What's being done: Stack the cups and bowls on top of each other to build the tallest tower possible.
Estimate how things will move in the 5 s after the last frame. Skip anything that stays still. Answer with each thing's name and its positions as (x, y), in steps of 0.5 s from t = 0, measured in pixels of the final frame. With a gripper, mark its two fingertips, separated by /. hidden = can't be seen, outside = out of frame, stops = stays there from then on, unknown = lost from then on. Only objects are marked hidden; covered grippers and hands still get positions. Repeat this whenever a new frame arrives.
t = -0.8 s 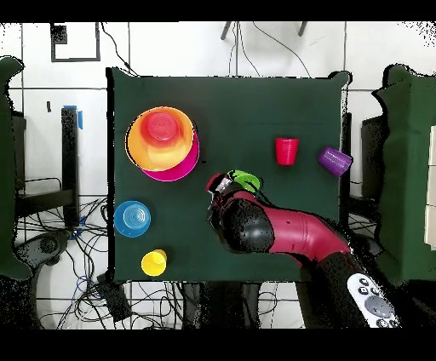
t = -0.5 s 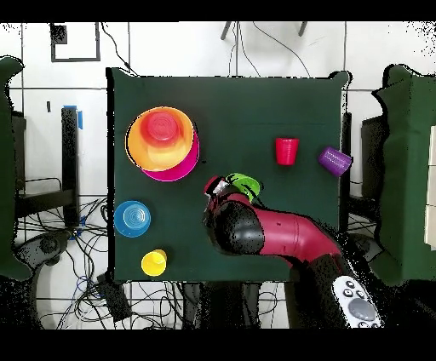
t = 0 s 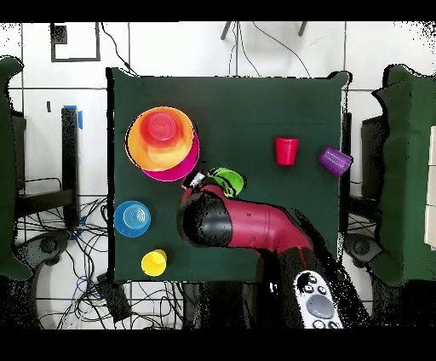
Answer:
small green bowl: (225, 183) (210, 166) (197, 150) (188, 141) (185, 141) (182, 139) (178, 134) (174, 131) (172, 128) stops
gripper: (210, 175)/(210, 175) (190, 159)/(190, 159) (176, 137)/(176, 137) (168, 131)/(168, 131) (170, 132)/(170, 132) (166, 129)/(166, 129) (160, 121)/(160, 121) (157, 120)/(157, 120) (155, 116)/(155, 116) (158, 110)/(158, 110) (157, 115)/(157, 115)

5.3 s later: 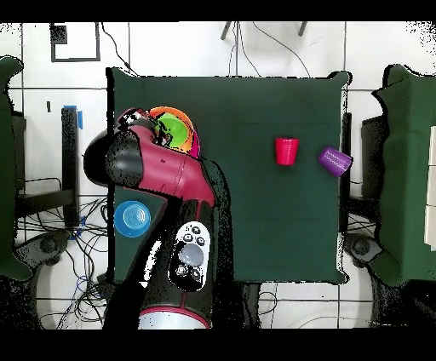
small green bowl: (170, 130) (168, 136) (161, 131) stops
gripper: (156, 118)/(156, 118) (151, 116)/(161, 125) (149, 115)/(160, 127) (146, 116)/(157, 128) (137, 124)/(149, 136) (134, 130)/(147, 143) (136, 131)/(149, 145) (139, 146)/(151, 159) (134, 159)/(146, 170) (134, 168)/(147, 179) (142, 173)/(153, 184)

